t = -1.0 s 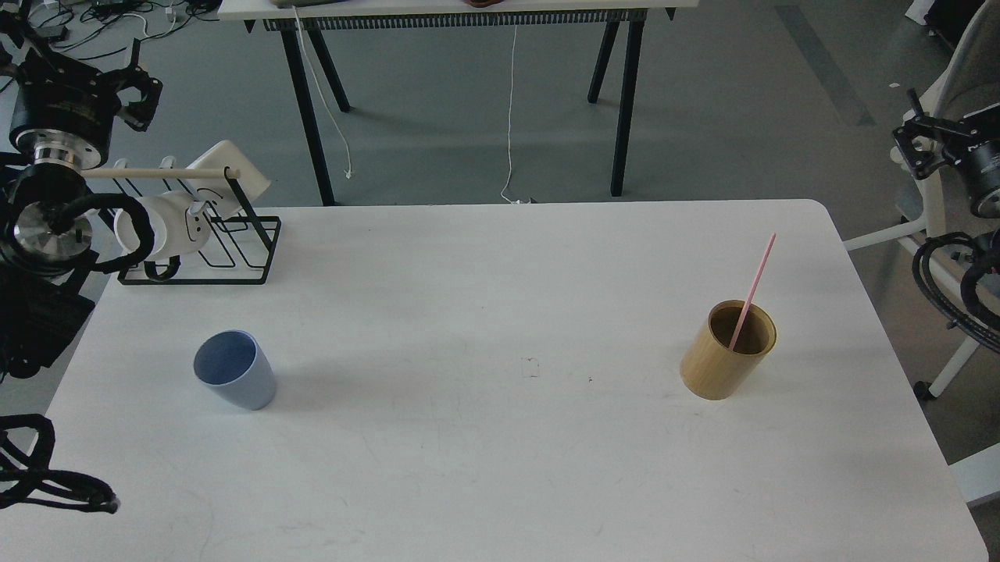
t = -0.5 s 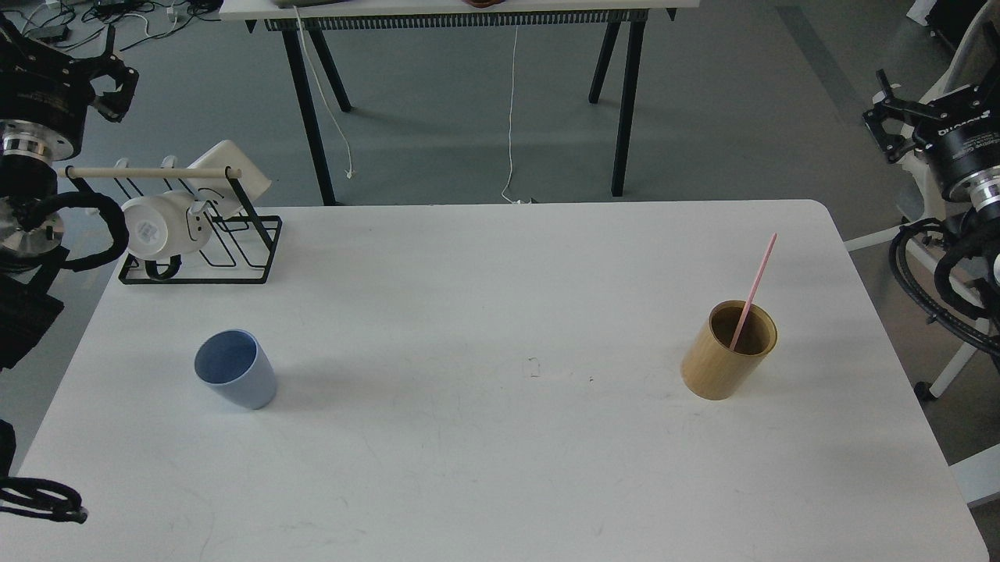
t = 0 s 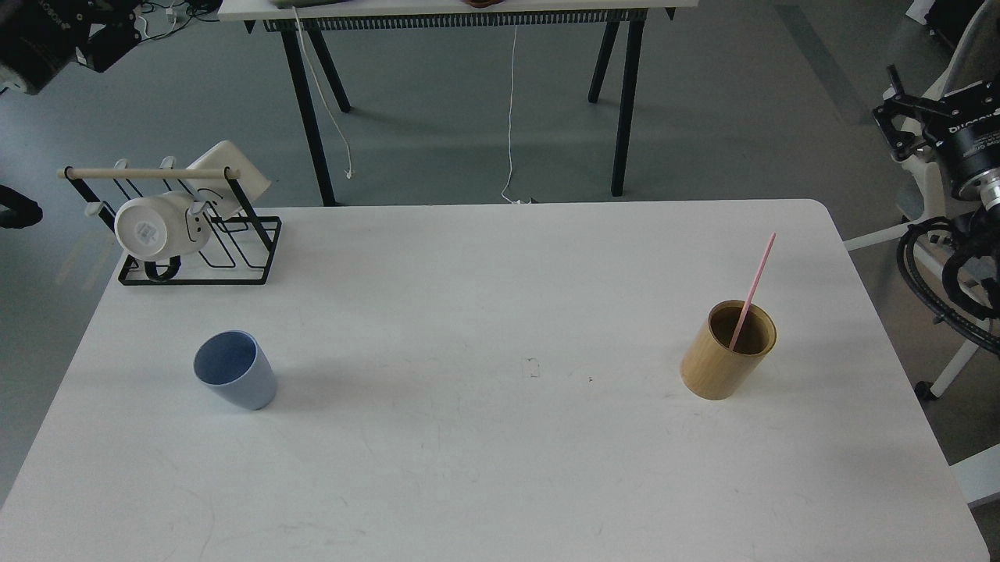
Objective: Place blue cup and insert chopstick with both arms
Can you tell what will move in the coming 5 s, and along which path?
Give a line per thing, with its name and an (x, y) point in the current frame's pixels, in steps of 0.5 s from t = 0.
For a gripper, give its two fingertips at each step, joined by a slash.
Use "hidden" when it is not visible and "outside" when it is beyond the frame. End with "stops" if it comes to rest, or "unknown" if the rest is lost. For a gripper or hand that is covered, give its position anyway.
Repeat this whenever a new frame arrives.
blue cup: (236, 370) (236, 370) (236, 370) (236, 370) (264, 356) (413, 310) (537, 383) stops
robot's left gripper: outside (265, 140)/(222, 144) (232, 334)/(188, 313) (214, 340)/(201, 333) (211, 336)/(210, 335) (403, 266)/(402, 265) (531, 349)/(530, 346) (530, 362)/(518, 337) (544, 225)/(522, 206) outside outside
robot's right gripper: (992, 26)/(899, 66) outside/(918, 67) outside/(918, 68) outside/(919, 69) outside/(917, 70) outside outside outside outside (933, 29)/(907, 100) (832, 174)/(863, 189)

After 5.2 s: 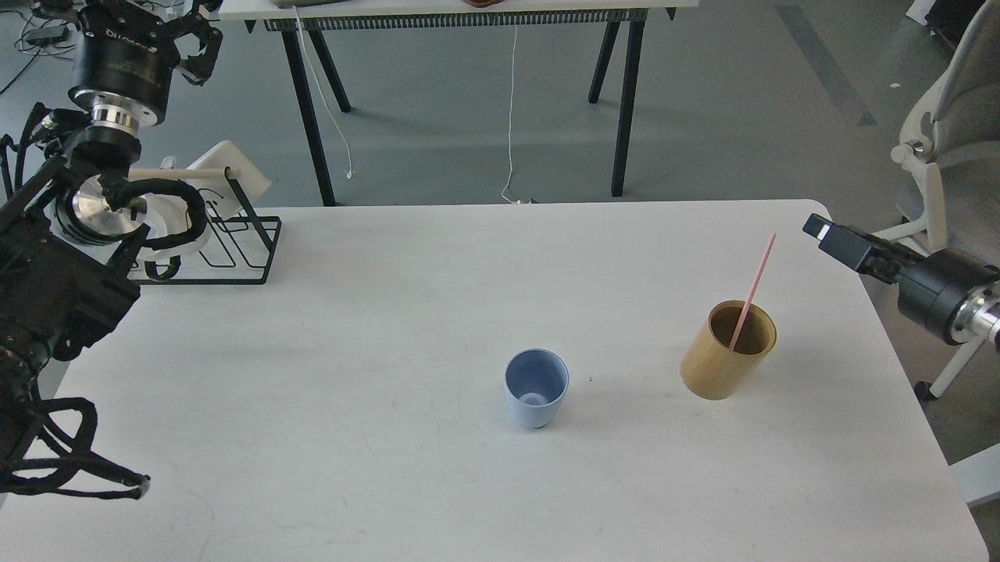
pink chopstick: (745, 309) (745, 309) (746, 309) (745, 305) (778, 252) (698, 198) (598, 259) (556, 321) (544, 343) stops
robot's left gripper: outside outside outside outside outside outside outside outside outside outside outside/(195, 0)
robot's right gripper: (809, 232)/(841, 241) (766, 266)/(796, 272) (752, 266)/(764, 268) (752, 269)/(752, 269) (786, 227)/(786, 227) (737, 85)/(737, 85) (590, 231)/(590, 231) (549, 269)/(558, 268) (533, 278)/(567, 273) (660, 27)/(671, 82) outside

